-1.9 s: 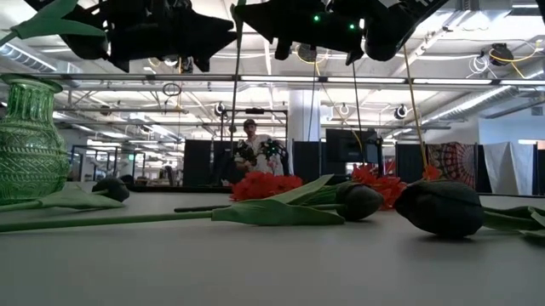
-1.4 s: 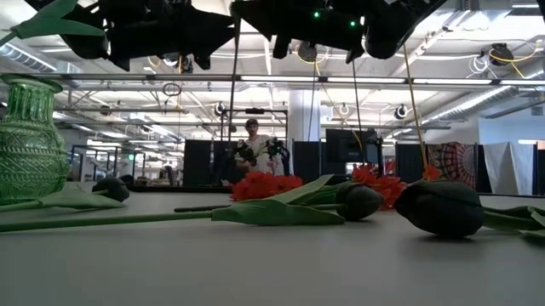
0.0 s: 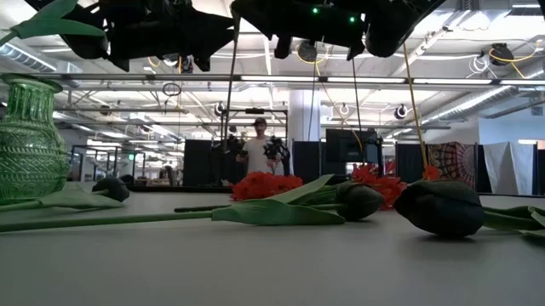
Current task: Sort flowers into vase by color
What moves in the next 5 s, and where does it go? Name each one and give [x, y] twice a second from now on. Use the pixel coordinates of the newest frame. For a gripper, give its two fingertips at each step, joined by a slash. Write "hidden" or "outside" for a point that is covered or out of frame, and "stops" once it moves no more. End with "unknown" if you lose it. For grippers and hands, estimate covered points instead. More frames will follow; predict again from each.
artificial flower with long thin green stem: [235, 53] [234, 53] [234, 51] [220, 54] [218, 53] [219, 53] [219, 53] [213, 49] [184, 44] [141, 44] hidden
robot's left gripper: [237, 33]/[232, 23] [237, 33]/[232, 24] [237, 33]/[232, 23] [239, 32]/[234, 23] [235, 42]/[231, 33] [232, 41]/[228, 31] [230, 37]/[230, 36] [223, 34]/[223, 33] [195, 27]/[195, 26] [153, 29]/[153, 28] outside
robot's right gripper: [233, 8]/[233, 8] [233, 11]/[233, 11] [230, 6]/[230, 6] [212, 6]/[212, 6] [211, 13]/[211, 13] [212, 12]/[212, 12] [212, 13]/[213, 14] [210, 10]/[213, 18] [215, 15]/[218, 23] [229, 28]/[232, 35] [246, 38]/[249, 43]

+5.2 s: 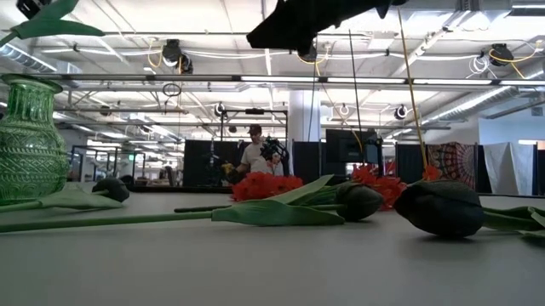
robot's right gripper: [248, 40]/[250, 45] [257, 60]/[261, 64] [257, 61]/[261, 65] [258, 62]/[262, 66] [262, 68]/[265, 72] [267, 81]/[270, 84] [268, 83]/[271, 86] stops

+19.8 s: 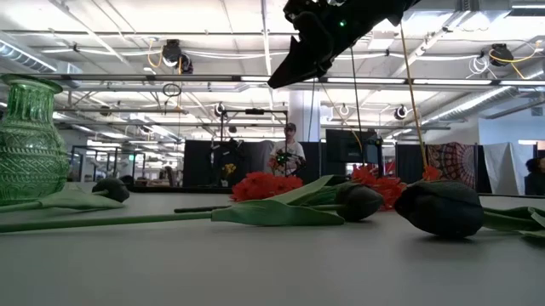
robot's left gripper: outside outside outside outside outside outside outside outside [59, 9]/outside [25, 3]/outside [32, 20]/outside

